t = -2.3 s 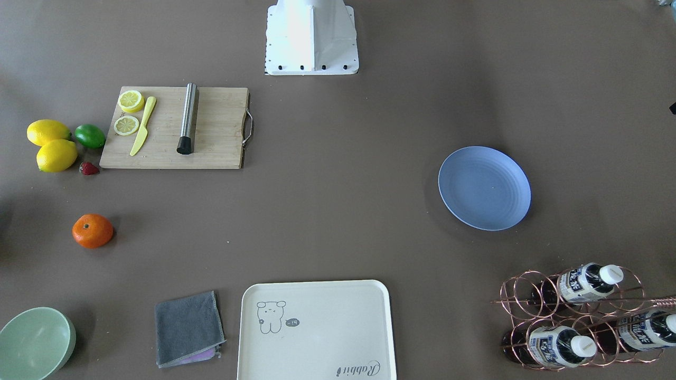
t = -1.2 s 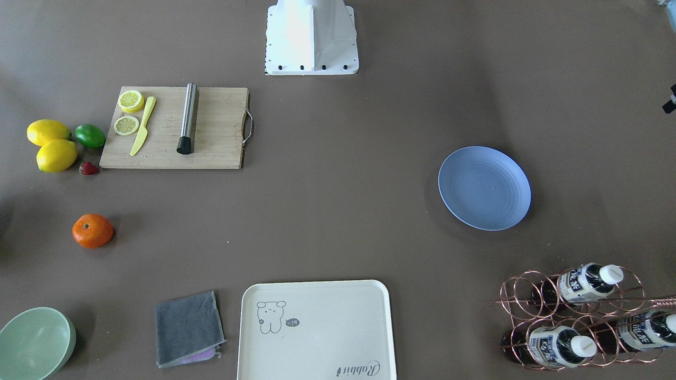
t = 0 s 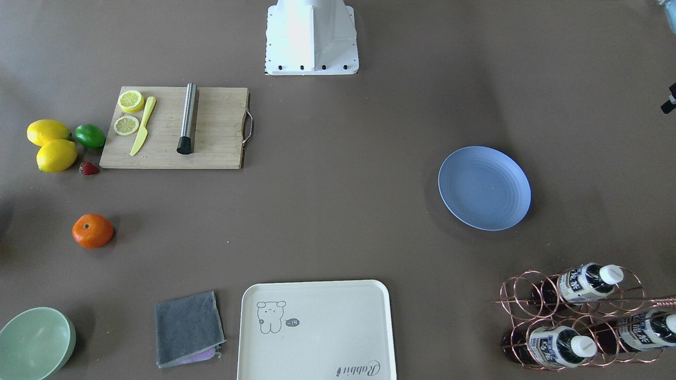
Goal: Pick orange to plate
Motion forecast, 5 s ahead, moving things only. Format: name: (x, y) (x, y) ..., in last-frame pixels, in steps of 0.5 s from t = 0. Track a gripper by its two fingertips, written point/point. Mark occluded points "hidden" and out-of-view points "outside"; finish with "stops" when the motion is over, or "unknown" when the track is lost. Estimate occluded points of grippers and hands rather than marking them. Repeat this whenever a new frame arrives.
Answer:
blue plate: (485, 188) (485, 188) (485, 188) (485, 188) (485, 188) (485, 188) (485, 188) (485, 188) (460, 188) (411, 189) (361, 187)
robot's left gripper: outside/(665, 111) outside/(667, 111) outside/(661, 113) (666, 126)/(634, 124) (617, 150)/(585, 148) (562, 171)/(531, 170) (541, 179)/(512, 178) (533, 180)/(510, 180) (515, 182)/(511, 182) (478, 180)/(477, 180) (396, 173)/(394, 173)
robot's right gripper: outside outside outside outside outside outside outside outside outside outside (32, 190)/outside

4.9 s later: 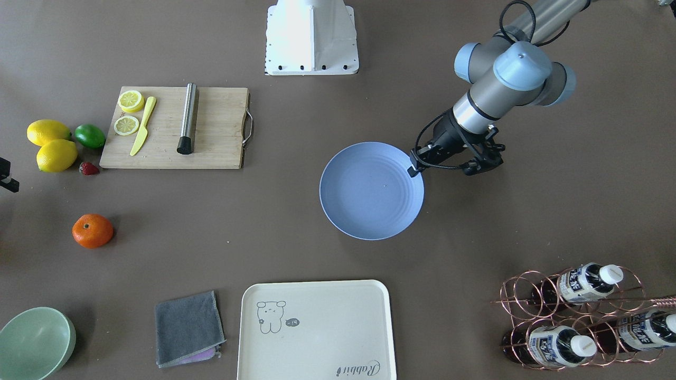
blue plate: (372, 190) (318, 173) (306, 169) (303, 167) stops
orange: (93, 230) (93, 230) (92, 231) (91, 231) (115, 222) (160, 206) (214, 187) (269, 167) (297, 157) stops
robot's left gripper: (411, 175)/(409, 176) (352, 159)/(351, 159) (340, 155)/(338, 155) (342, 155)/(335, 156) (355, 151)/(327, 156) (372, 159)/(343, 162) (444, 182)/(413, 182) (485, 190)/(453, 189) (492, 189)/(460, 188) (503, 192)/(470, 191) (591, 186)/(557, 181)
robot's right gripper: (18, 189)/outside (81, 197)/(37, 210) (98, 217)/(55, 228) (105, 221)/(63, 233) (111, 224)/(79, 233) (165, 209)/(133, 217) (271, 155)/(241, 159) (310, 151)/(282, 153) (311, 154)/(284, 156) (317, 154)/(282, 157) (244, 164)/(204, 168)

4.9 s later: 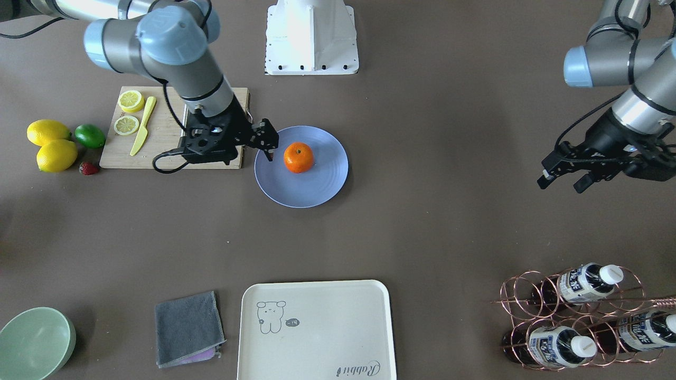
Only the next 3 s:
robot's left gripper: (571, 192)/(537, 188) (658, 155)/(624, 149) outside/(667, 127) outside outside outside outside
robot's right gripper: (270, 160)/(231, 163) (100, 177)/(54, 188) outside outside outside outside outside

